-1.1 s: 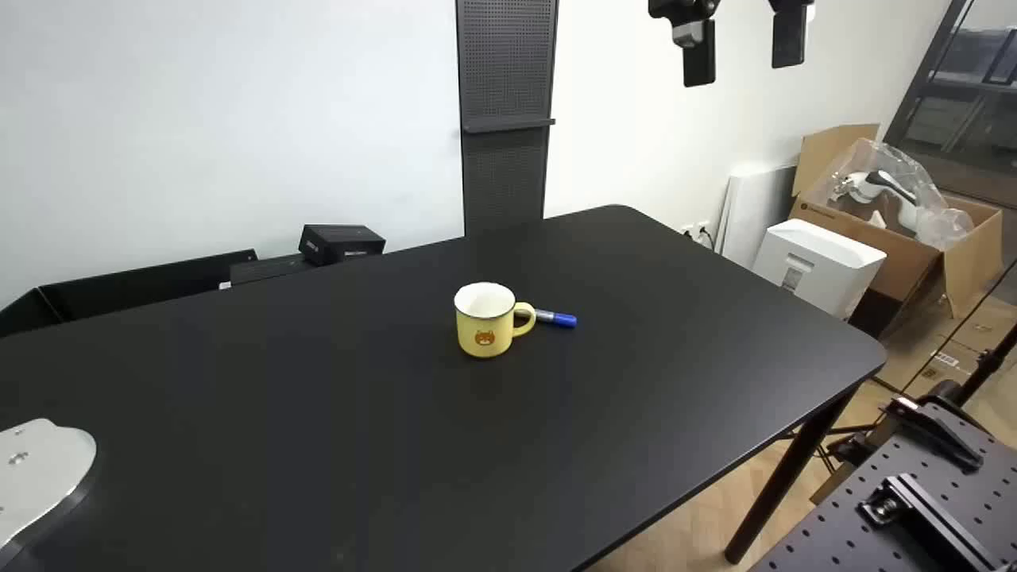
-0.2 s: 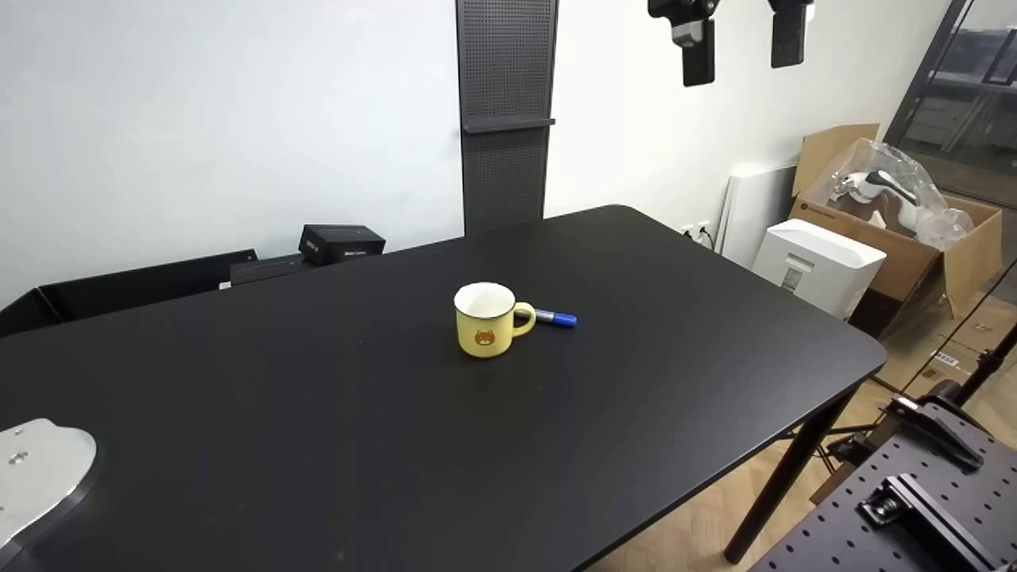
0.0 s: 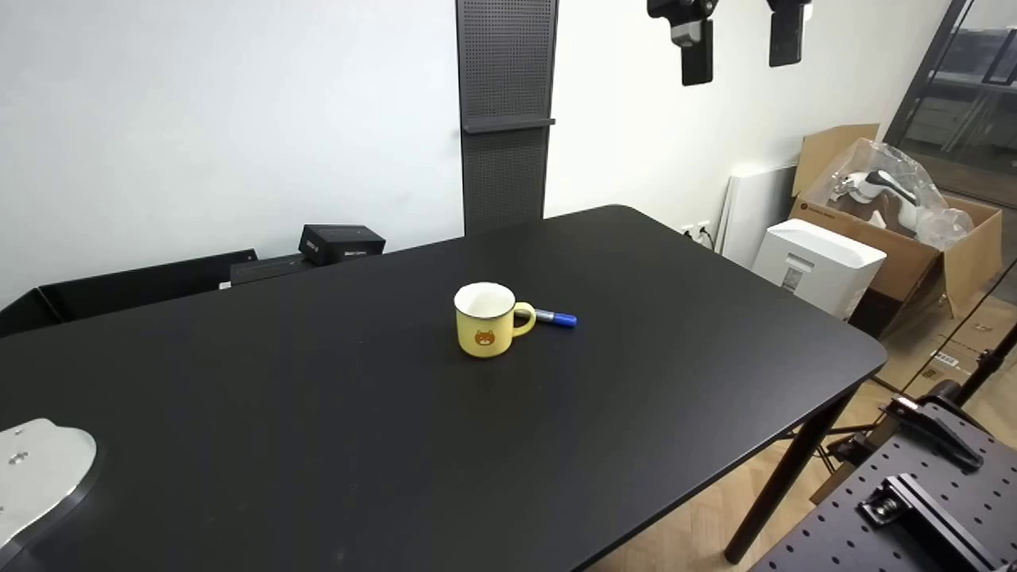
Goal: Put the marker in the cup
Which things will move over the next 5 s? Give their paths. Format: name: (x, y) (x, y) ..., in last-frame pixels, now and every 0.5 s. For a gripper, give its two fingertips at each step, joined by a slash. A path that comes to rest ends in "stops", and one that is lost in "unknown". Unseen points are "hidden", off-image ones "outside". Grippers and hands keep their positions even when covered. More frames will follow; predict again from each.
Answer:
gripper: (778, 64)/(697, 81) (692, 52)/(634, 75) (617, 116)/(586, 133) (609, 120)/(580, 139) (584, 154)/(559, 179) (575, 214)/(558, 240) (591, 255)/(579, 283) (590, 255)/(578, 284) (571, 258)/(558, 290) (554, 279)/(541, 311) (545, 302)/(535, 325)

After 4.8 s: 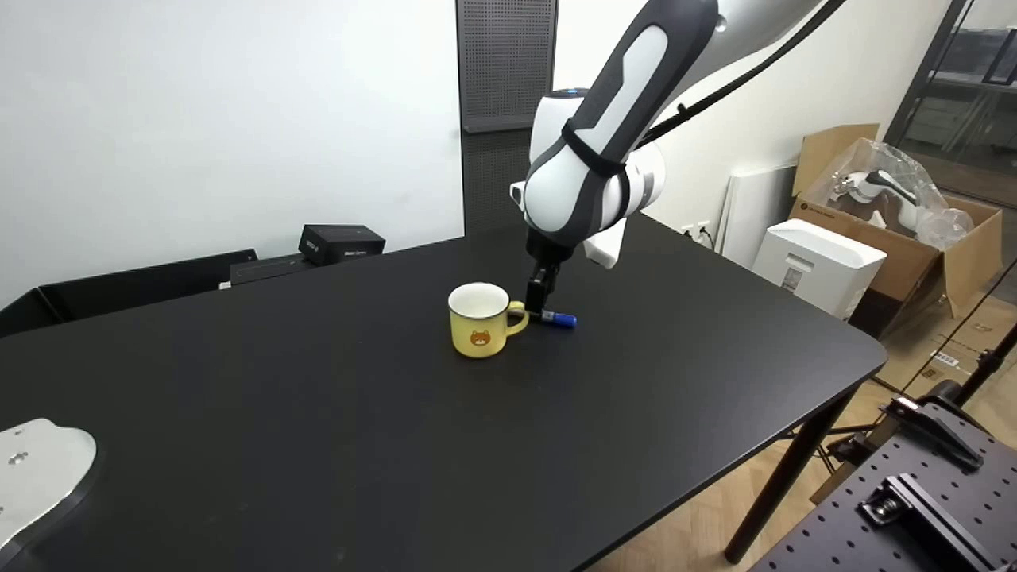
blue-capped marker: (542, 316) (544, 308) (546, 300) (552, 285) (547, 242) (542, 239) (540, 242) (534, 250) (526, 261) (515, 274) (502, 290)
gripper: (548, 291)/(536, 321) (541, 311)/(535, 325) (538, 311)/(535, 317) (551, 285)/(548, 292) (544, 241)/(541, 248) (539, 243)/(536, 249) (537, 248)/(533, 253) (547, 253)/(543, 259) (529, 269)/(526, 275) (518, 275)/(514, 281) (512, 277)/(508, 283)

